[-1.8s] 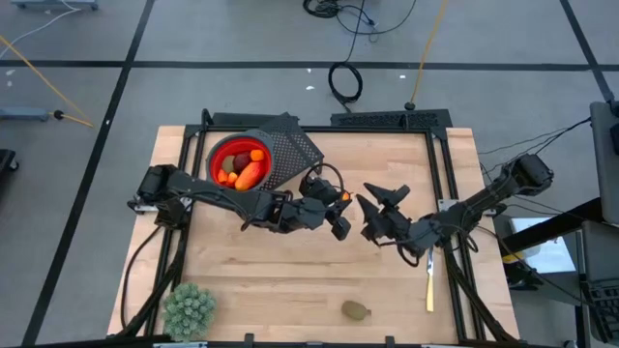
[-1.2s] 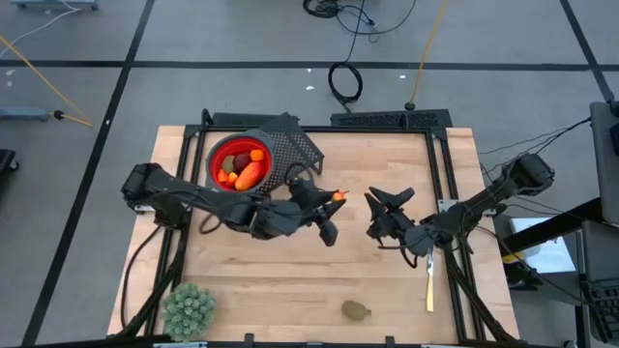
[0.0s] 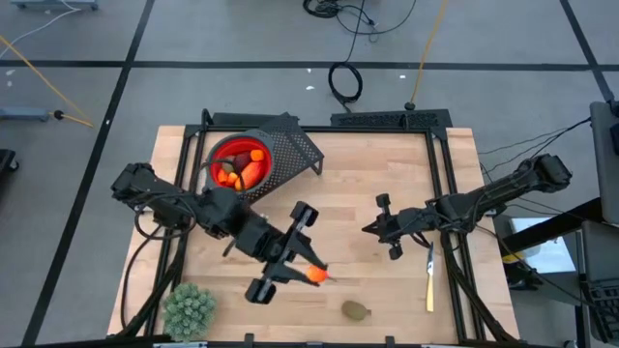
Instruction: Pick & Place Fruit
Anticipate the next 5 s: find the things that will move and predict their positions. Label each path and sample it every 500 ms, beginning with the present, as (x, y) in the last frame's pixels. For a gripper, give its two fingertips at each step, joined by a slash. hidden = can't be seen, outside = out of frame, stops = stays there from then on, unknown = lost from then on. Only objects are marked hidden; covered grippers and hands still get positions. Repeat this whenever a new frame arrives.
small orange fruit: (316, 274) (312, 233) (313, 180) (297, 162) (280, 150) (277, 139) (282, 134) (287, 129) (292, 124) hidden hidden
robot's left gripper: (324, 274)/(319, 284) (320, 239)/(316, 250) (319, 170)/(321, 175) (297, 159)/(303, 161) (281, 145)/(288, 146) (277, 132)/(284, 133) (276, 124)/(283, 124) (276, 118)/(283, 119) (294, 119)/(300, 121) (273, 135)/(279, 136) (235, 156)/(240, 155)
robot's right gripper: (362, 229)/(362, 229) (363, 228)/(363, 228) (366, 237)/(366, 237) (368, 233)/(368, 233) (377, 212)/(377, 212) (391, 209)/(391, 209) (401, 204)/(401, 204) (402, 194)/(402, 194) stops

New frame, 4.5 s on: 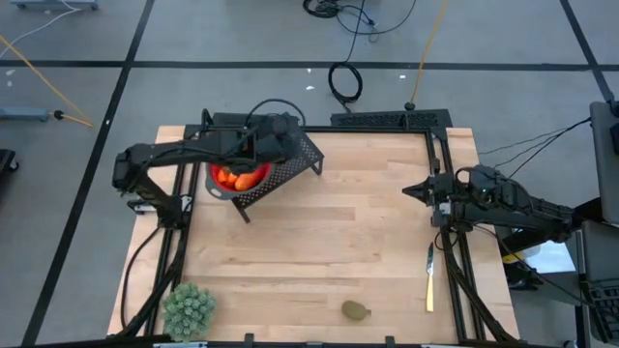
robot's left gripper: (275, 134)/(281, 134) (237, 154)/(242, 154) (231, 160)/(236, 159) (227, 155)/(232, 154) (228, 161)/(234, 161) (226, 163)/(236, 161) (231, 157)/(242, 156) (270, 171)/(272, 172) (327, 210)/(327, 210) (356, 255)/(356, 255) (356, 277)/(356, 277)

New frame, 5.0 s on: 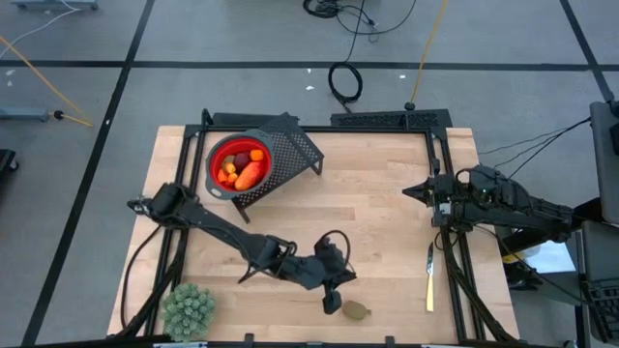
robot's left gripper: (356, 277)/(356, 277) (346, 288)/(346, 288) (330, 282)/(330, 282) (325, 278)/(325, 278) (326, 272)/(326, 272) (299, 256)/(299, 257) (279, 257)/(279, 257) (272, 264)/(272, 264) stops
robot's right gripper: (402, 192)/(402, 192) (402, 192)/(402, 192) (394, 207)/(394, 207) (379, 234)/(379, 234) (379, 256)/(379, 256) (375, 291)/(375, 291) (371, 316)/(370, 314) (376, 331)/(370, 317) (365, 324)/(362, 311) (365, 330)/(362, 318) (363, 330)/(360, 317)

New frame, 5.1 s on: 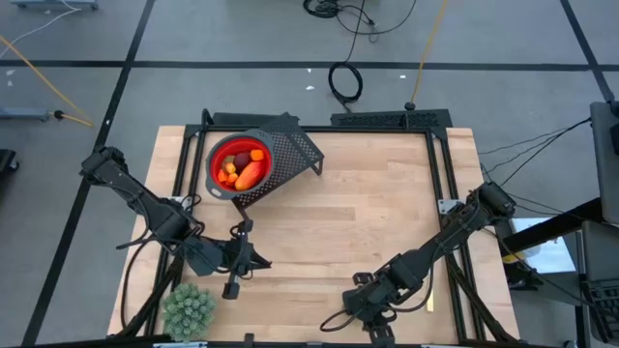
brown kiwi: (355, 310) (355, 310) (355, 310) hidden hidden hidden hidden (341, 287) (330, 262) (318, 252) (317, 259)
robot's left gripper: (272, 266)/(272, 267) (269, 273)/(269, 275) (265, 281)/(264, 282) (265, 280)/(264, 282) (265, 280)/(264, 282) (265, 281)/(264, 282) (266, 281)/(265, 283) (267, 282)/(266, 283) (282, 270)/(282, 272) (294, 243)/(293, 251) (305, 239)/(304, 260)
robot's right gripper: (364, 331)/(360, 316) (359, 339)/(356, 310) (354, 324)/(354, 294) (352, 321)/(354, 293) (356, 322)/(357, 295) (358, 318)/(361, 292) (360, 312)/(361, 297) (350, 303)/(353, 290) (330, 267)/(334, 254) (315, 260)/(317, 245) (312, 262)/(313, 246)

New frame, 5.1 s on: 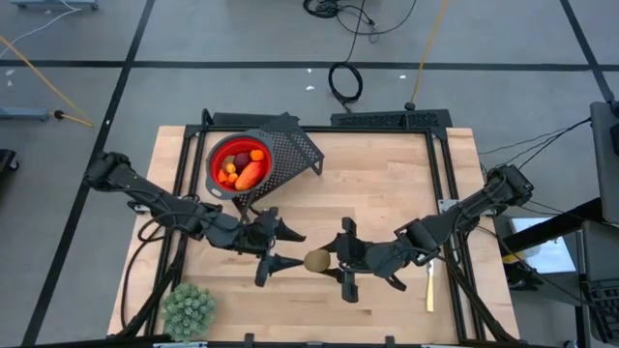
brown kiwi: (317, 261) (316, 252) (315, 252) (314, 247) (312, 241) (311, 239) (310, 238) (311, 237) (311, 235) (312, 233) (313, 225)
robot's left gripper: (307, 240)/(305, 262) (308, 243)/(305, 265) (308, 241)/(305, 267) (311, 237)/(307, 266) (315, 223)/(312, 252) (316, 220)/(313, 250) (316, 216)/(314, 247) (316, 214)/(314, 244) (316, 223)/(314, 242) stops
robot's right gripper: (312, 262)/(313, 246) (313, 258)/(315, 242) (312, 258)/(314, 242) (309, 255)/(311, 240) (307, 252)/(310, 237) (307, 250)/(310, 236) (307, 249)/(310, 236) (307, 252)/(310, 237) (307, 252)/(311, 236) (310, 257)/(314, 238) (318, 257)/(323, 240)

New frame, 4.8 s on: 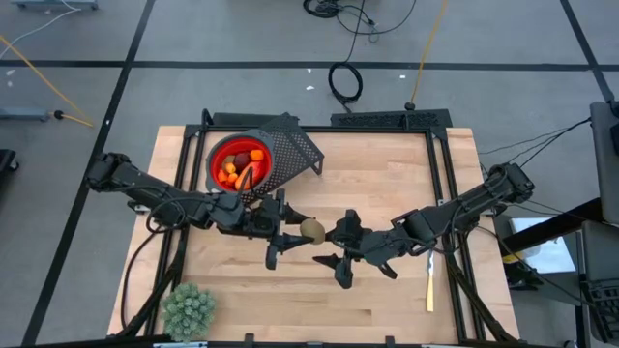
brown kiwi: (312, 231) (314, 215) (315, 199) (313, 181) (303, 162) (276, 147) (246, 145) (231, 150) stops
robot's left gripper: (316, 224)/(315, 239) (315, 215)/(316, 231) (316, 196)/(319, 209) (315, 171)/(321, 183) (304, 154)/(313, 162) (276, 146)/(287, 150) (239, 140)/(252, 145) (223, 143)/(237, 148) stops
robot's right gripper: (313, 256)/(318, 238) (325, 255)/(328, 246) (341, 249)/(341, 248) (370, 239)/(370, 239) (396, 219)/(396, 219) (410, 213)/(410, 213) stops

